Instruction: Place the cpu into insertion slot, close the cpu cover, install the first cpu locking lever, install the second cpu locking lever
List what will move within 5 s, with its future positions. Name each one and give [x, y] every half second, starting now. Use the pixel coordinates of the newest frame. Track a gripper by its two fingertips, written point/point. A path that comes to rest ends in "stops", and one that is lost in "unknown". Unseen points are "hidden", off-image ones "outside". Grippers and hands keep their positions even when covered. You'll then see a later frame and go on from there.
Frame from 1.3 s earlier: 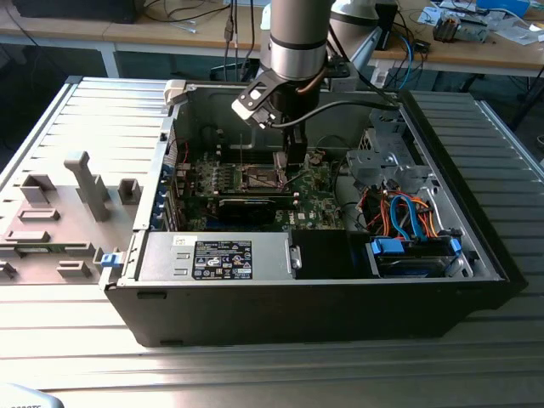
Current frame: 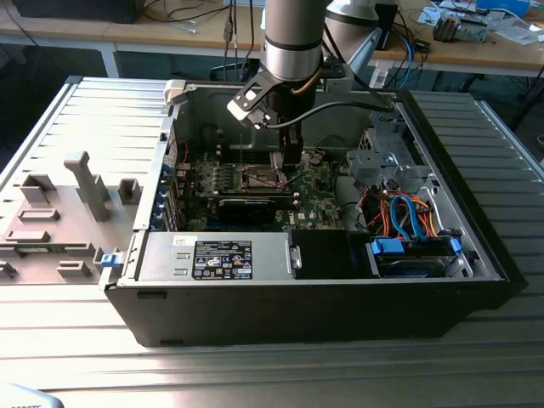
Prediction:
gripper: [288, 171]/[285, 154] [286, 173]/[283, 156] [285, 173]/[283, 156] [285, 174]/[283, 157] [285, 175]/[283, 158] [281, 174]/[279, 157] [279, 174]/[277, 158] [278, 175]/[276, 158] [276, 174]/[274, 158] stops

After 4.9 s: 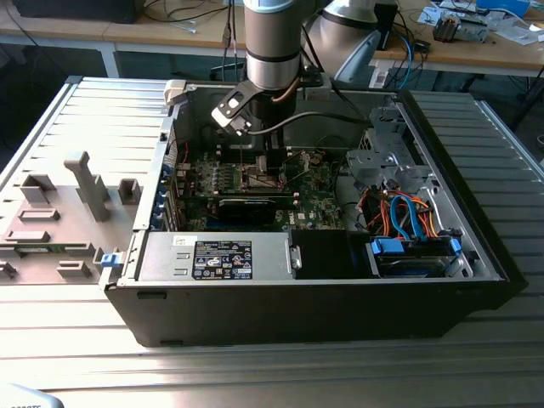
gripper: [273, 174]/[271, 157] [269, 174]/[268, 158] [268, 177]/[266, 160] [266, 178]/[264, 162] [265, 181]/[264, 165] stops

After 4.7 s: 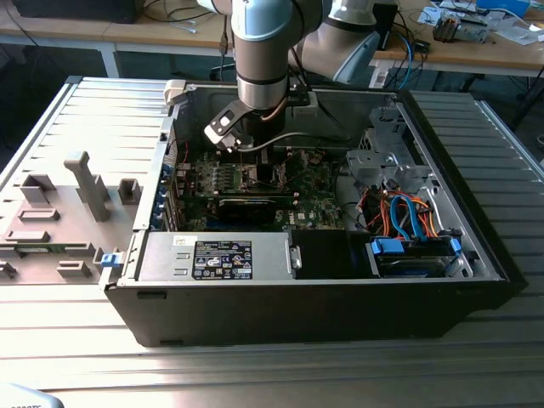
gripper: [265, 185]/[264, 169] [265, 185]/[263, 169] [265, 186]/[263, 170] [265, 186]/[263, 169] [265, 187]/[263, 168] [265, 185]/[263, 167] [265, 184]/[263, 166] [265, 183]/[264, 164] [265, 181]/[264, 166] [265, 175]/[264, 169] [264, 171]/[264, 170]

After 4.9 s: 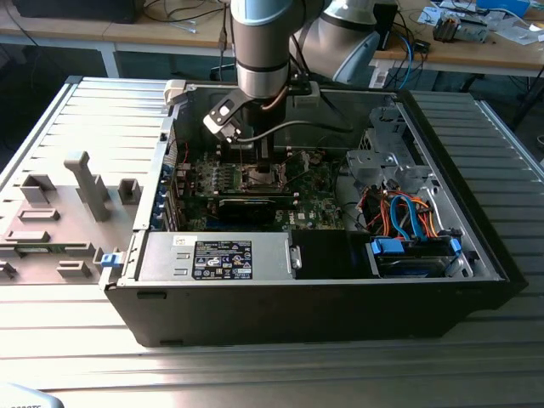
gripper: [264, 171]/[264, 171] [265, 170]/[265, 169] [265, 168]/[265, 168] [265, 166]/[265, 166] [265, 164]/[265, 164] [265, 161]/[265, 161] [265, 158]/[265, 158] [266, 155]/[266, 154] [266, 151]/[266, 151] [266, 148]/[266, 148] [266, 145]/[266, 145]

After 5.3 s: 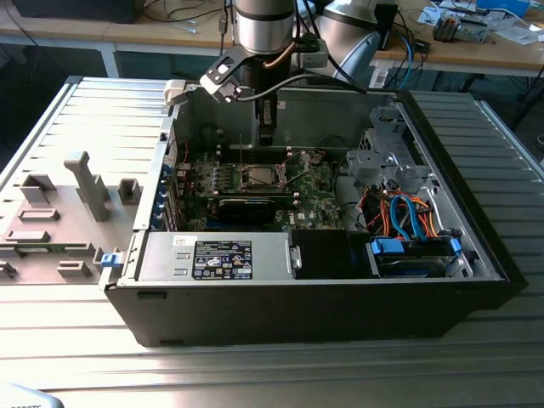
gripper: [266, 145]/[266, 144] [266, 145]/[266, 144] [269, 145]/[269, 144] [271, 145]/[271, 145] [273, 145]/[273, 145] [276, 145]/[276, 145] [278, 145]/[278, 145] [280, 145]/[280, 145] [282, 145]/[282, 145] stops

